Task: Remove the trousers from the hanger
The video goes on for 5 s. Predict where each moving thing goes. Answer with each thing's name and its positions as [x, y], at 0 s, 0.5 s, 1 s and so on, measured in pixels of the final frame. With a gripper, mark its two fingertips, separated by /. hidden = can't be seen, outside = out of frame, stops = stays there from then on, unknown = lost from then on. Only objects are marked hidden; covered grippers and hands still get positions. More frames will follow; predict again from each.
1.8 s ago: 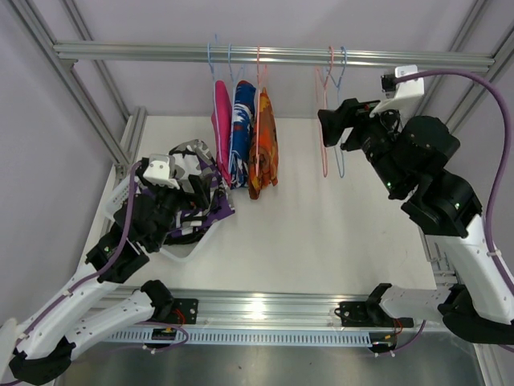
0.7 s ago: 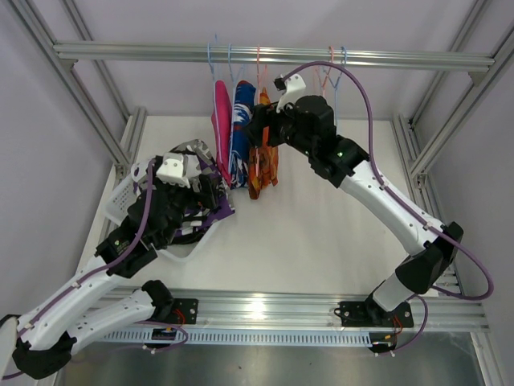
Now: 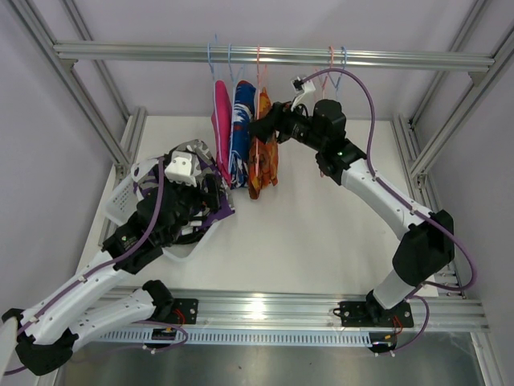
orange camouflage trousers: [263, 146] [263, 146] [263, 146] [264, 145] [264, 143] [263, 143] [262, 142] [265, 140] [267, 140] [266, 170] [278, 204]
pink wire hanger: [259, 112] [259, 112] [259, 112] [260, 112] [260, 112] [259, 111] [255, 109] [260, 108] [265, 110] [263, 143] [278, 169]
right gripper: [249, 129]/[272, 140] [243, 125]/[262, 138] [242, 121]/[257, 133] [244, 120]/[252, 127] [245, 119]/[248, 123] [243, 117]/[246, 121] [238, 115]/[241, 119] [243, 113]/[246, 117] [249, 117]/[252, 122] [246, 152]/[250, 156] [269, 171]/[271, 175]

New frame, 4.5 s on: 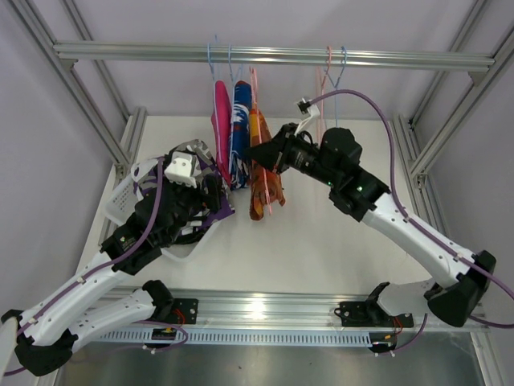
orange camouflage trousers: [265, 168] [278, 204] [286, 216] [304, 216] [306, 222] stops
pink wire hanger: [262, 142] [277, 168] [294, 179] [321, 182] [328, 190] [329, 192] stops
left gripper: [216, 210]/[190, 202] [219, 210]/[193, 202] [221, 211]/[195, 202] [230, 219]/[203, 205] [262, 251]/[229, 221] [289, 263]/[251, 224] [313, 263]/[272, 228] [322, 257]/[283, 226] [325, 246]/[289, 215] [326, 238]/[293, 206] [318, 228]/[296, 206]
right gripper: [245, 151]/[248, 155] [268, 170]/[270, 174] [290, 181]/[292, 186] [312, 180]/[314, 185] [316, 186]/[317, 191] [317, 189]/[319, 194] [319, 192]/[320, 197] stops

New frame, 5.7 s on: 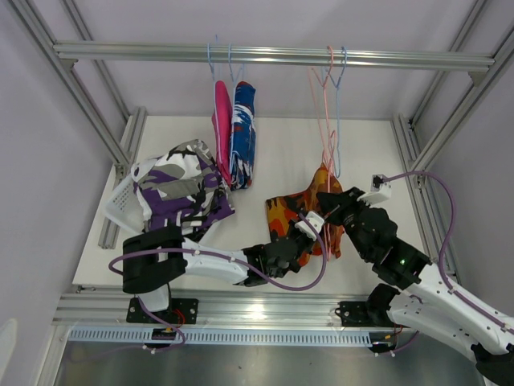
orange camouflage trousers: [307, 220] [302, 217] [292, 207] [263, 189] [199, 173] [151, 179] [159, 204] [168, 207] [177, 203] [183, 199] [183, 196]
pink wire hanger: [328, 195] [326, 196] [319, 199] [317, 202] [312, 206] [311, 209] [310, 209] [311, 209] stops
left gripper: [306, 214]/[299, 207] [302, 209]/[296, 203] [288, 195]/[282, 189] [246, 175]/[240, 169] [175, 161]/[169, 153] [120, 165]/[114, 157] [138, 189]/[131, 181] [157, 184]/[148, 172] [175, 169]/[165, 153] [186, 161]/[171, 142] [182, 165]/[155, 148]
right gripper: [316, 193]/[319, 198] [314, 194]/[317, 199] [311, 200]/[313, 205] [310, 208]/[312, 213] [310, 210]/[312, 214] [308, 211]/[311, 216] [307, 211]/[310, 216] [308, 211]/[310, 216] stops

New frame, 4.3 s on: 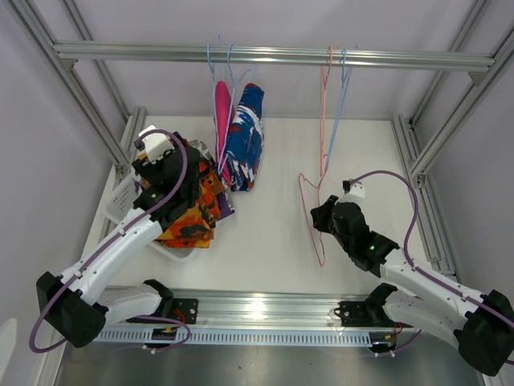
pink wire hanger: [313, 207] [314, 207] [315, 207] [316, 207] [318, 211] [303, 219] [298, 220] [303, 211] [313, 206] [331, 202] [354, 181]
left gripper: [188, 159]/[176, 141] [183, 164]/[160, 146] [185, 169]/[155, 151] [212, 178]/[192, 157] [197, 171]/[168, 146] [198, 148]/[166, 135] [196, 161]/[164, 158] [195, 163]/[162, 164] stops
right gripper: [311, 211]/[313, 216] [311, 210]/[314, 215] [312, 209]/[314, 214] [313, 210]/[316, 215] [316, 211]/[318, 216] [299, 219]/[302, 223] [293, 220]/[295, 225] [299, 213]/[302, 217] [309, 209]/[311, 213] [324, 204]/[327, 208] [346, 183]/[349, 187]

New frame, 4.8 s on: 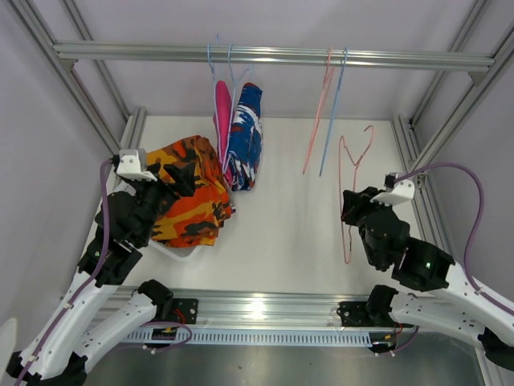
pink wire hanger: [350, 190] [361, 161] [359, 130] [358, 111] [354, 100] [350, 104] [347, 109] [344, 113] stops
left gripper: [194, 164]/[163, 165] [194, 164]/[163, 165] [192, 163]/[159, 164] [189, 162]/[155, 164] stops
right gripper: [343, 192]/[345, 196] [353, 164]/[356, 167] [352, 132]/[356, 135] [352, 115]/[356, 118] [347, 105]/[351, 107] [344, 108]/[348, 110] [341, 113]/[345, 115] [338, 118]/[342, 120] [327, 125]/[335, 128] [314, 132]/[327, 137] [301, 139]/[319, 145]

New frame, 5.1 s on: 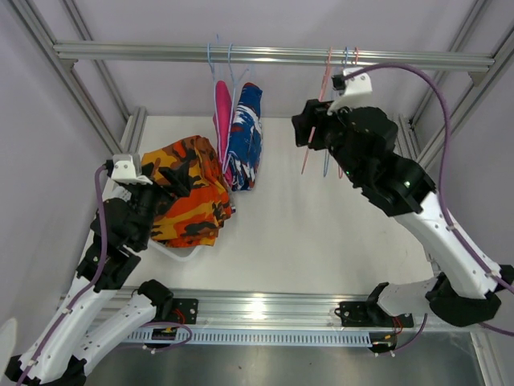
blue patterned trousers: [244, 138] [244, 138] [244, 138] [245, 136] [245, 134] [245, 135] [246, 138] [246, 142] [248, 146] [253, 147] [257, 149]
blue wire hanger: [234, 107] [234, 107] [235, 107] [236, 108] [237, 108] [239, 109] [240, 109] [240, 109] [241, 108] [248, 105] [254, 103]
right gripper: [297, 142]/[316, 148] [240, 122]/[264, 131] [221, 123]/[245, 131] [223, 122]/[238, 128] [224, 121]/[231, 125] [227, 121]/[230, 124] [229, 121]/[232, 124] [230, 117]/[233, 121] [233, 113]/[236, 117] [241, 111]/[244, 116] [249, 110]/[252, 114]

